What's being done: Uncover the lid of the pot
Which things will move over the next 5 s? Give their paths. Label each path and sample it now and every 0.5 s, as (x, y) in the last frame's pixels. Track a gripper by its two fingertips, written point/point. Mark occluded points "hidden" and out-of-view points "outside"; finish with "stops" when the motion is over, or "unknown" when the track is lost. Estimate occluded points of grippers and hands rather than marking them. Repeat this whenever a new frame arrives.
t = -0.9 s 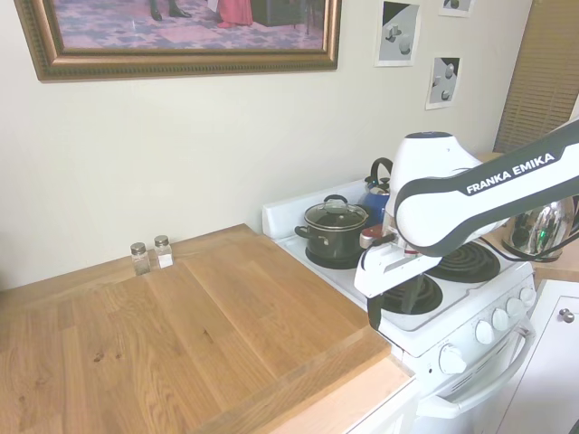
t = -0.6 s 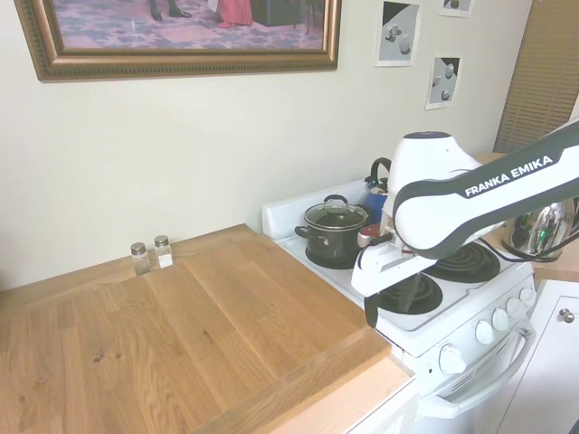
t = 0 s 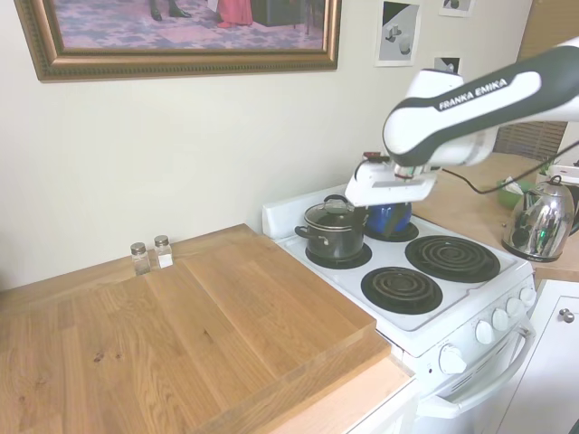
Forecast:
glass pot lid with black handle: (336, 213) (336, 213) (336, 213) (336, 213) (336, 213) (336, 213) (334, 214) (324, 212) (311, 210) (299, 207) (292, 268)
robot gripper: (356, 234)/(385, 235) (345, 194)/(370, 191) (328, 193)/(349, 189) (332, 197)/(346, 194) (336, 201)/(344, 199) (338, 204)/(343, 201) (338, 204)/(341, 201) (327, 200)/(329, 197) (312, 194)/(314, 192) (297, 189)/(300, 188) (286, 252)/(289, 250)

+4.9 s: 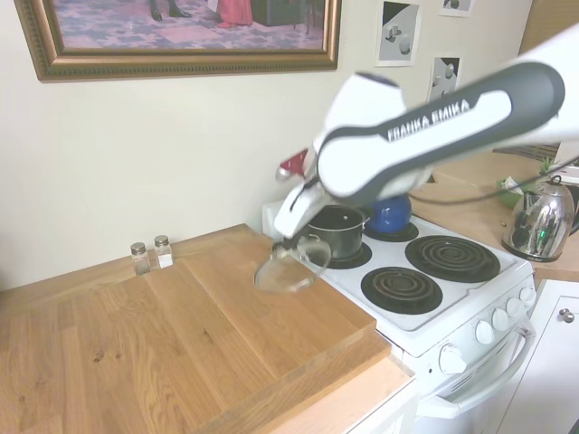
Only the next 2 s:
glass pot lid with black handle: (292, 264) (290, 291) (278, 301) (272, 303) (269, 304)
robot gripper: (286, 249)/(289, 246) (283, 276)/(287, 274) (274, 287)/(278, 284) (273, 289)/(277, 288) (272, 290)/(277, 291)

